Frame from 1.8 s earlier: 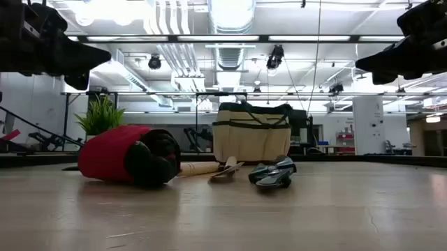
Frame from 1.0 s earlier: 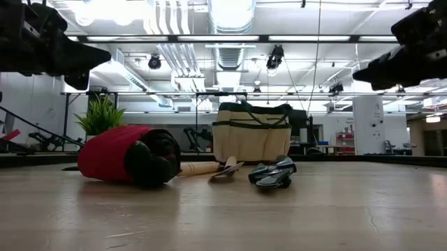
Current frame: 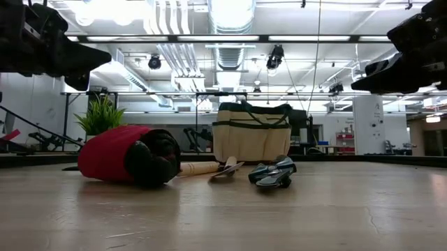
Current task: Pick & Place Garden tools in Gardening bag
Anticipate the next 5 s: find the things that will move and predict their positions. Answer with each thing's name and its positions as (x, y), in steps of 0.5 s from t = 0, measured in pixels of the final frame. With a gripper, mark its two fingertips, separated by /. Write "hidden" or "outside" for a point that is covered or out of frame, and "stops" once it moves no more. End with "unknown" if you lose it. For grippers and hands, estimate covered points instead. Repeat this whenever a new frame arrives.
robot's right gripper: (352, 87)/(352, 87) (341, 64)/(341, 64) (341, 55)/(341, 55) (342, 54)/(342, 54) (336, 50)/(336, 50) (311, 71)/(310, 75) (248, 71)/(246, 82) (169, 96)/(178, 105) (141, 136)/(153, 138) (146, 145)/(154, 145) (151, 146)/(151, 146)

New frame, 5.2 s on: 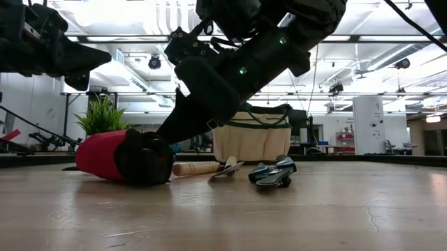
red and black rolled gloves: (125, 157) (125, 157) (125, 156) (139, 139) (156, 117) (182, 99) (215, 82) (238, 73) stops
robot's right gripper: (151, 147)/(151, 147) (152, 147)/(152, 147) (151, 147)/(152, 147) (156, 134)/(156, 134) (168, 100)/(168, 100) (189, 70)/(189, 70) (225, 61)/(225, 61) (244, 54)/(244, 54) stops

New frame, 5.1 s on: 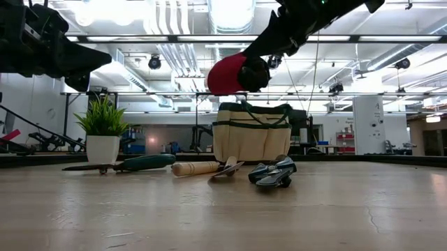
red and black rolled gloves: (239, 74) (240, 77) (251, 81) (258, 92) (256, 104) hidden hidden hidden hidden hidden hidden
robot's right gripper: (244, 56)/(244, 56) (245, 59)/(245, 59) (254, 66)/(254, 66) (259, 79)/(259, 79) (250, 90)/(254, 89) (236, 63)/(242, 65) (231, 45)/(235, 51) (231, 34)/(233, 41) (239, 15)/(237, 26) (243, 18)/(240, 29) (244, 22)/(241, 32)

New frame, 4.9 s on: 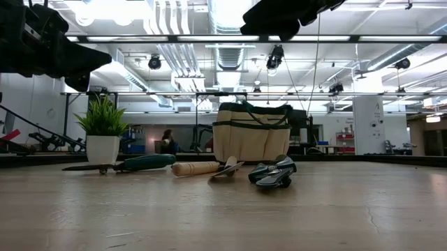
robot's right gripper: (244, 21)/(241, 32) (244, 22)/(241, 32) (244, 22)/(241, 32) (244, 22)/(241, 33) (244, 23)/(242, 34) (244, 24)/(242, 34) (244, 26)/(242, 35) (247, 31)/(245, 40) (272, 103)/(266, 108) (286, 142)/(288, 150) (284, 162)/(289, 174)

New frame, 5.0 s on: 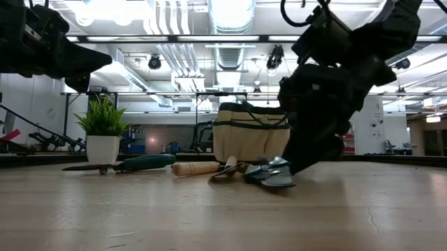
green-handled pruning shears: (269, 174) (264, 173) (260, 173) (256, 173) (259, 172) (265, 165) (263, 171) (263, 171) (263, 171) (263, 171) (257, 135)
wooden-handled trowel: (228, 167) (217, 167) (205, 167) (193, 167) (188, 167) stops
wooden-handled garden tool: (209, 168) (207, 168) (205, 168) (203, 168) (198, 167) stops
robot's right gripper: (284, 162)/(289, 174) (262, 154)/(266, 169) (249, 159)/(253, 174) (230, 165)/(234, 175) (230, 165)/(233, 174) (228, 166)/(228, 167) (223, 144)/(223, 144) (239, 109)/(239, 109) (213, 122)/(214, 130) (210, 180)/(213, 178) (221, 190)/(221, 190)

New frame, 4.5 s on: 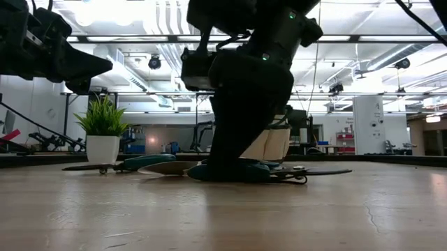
green-handled pruning shears: (263, 171) (257, 135) (251, 99) (251, 78) (262, 79) (272, 80) (281, 87) (276, 95) (271, 100) (271, 102) (278, 101)
robot's right gripper: (210, 180)/(213, 178) (221, 190)/(221, 190) (212, 119)/(212, 119) (230, 50)/(231, 50) (249, 60)/(251, 61) (257, 63)/(259, 63) (271, 74)/(273, 74) (261, 77)/(262, 77) (254, 84)/(257, 84) (257, 86)/(260, 86) (267, 87)/(270, 87)

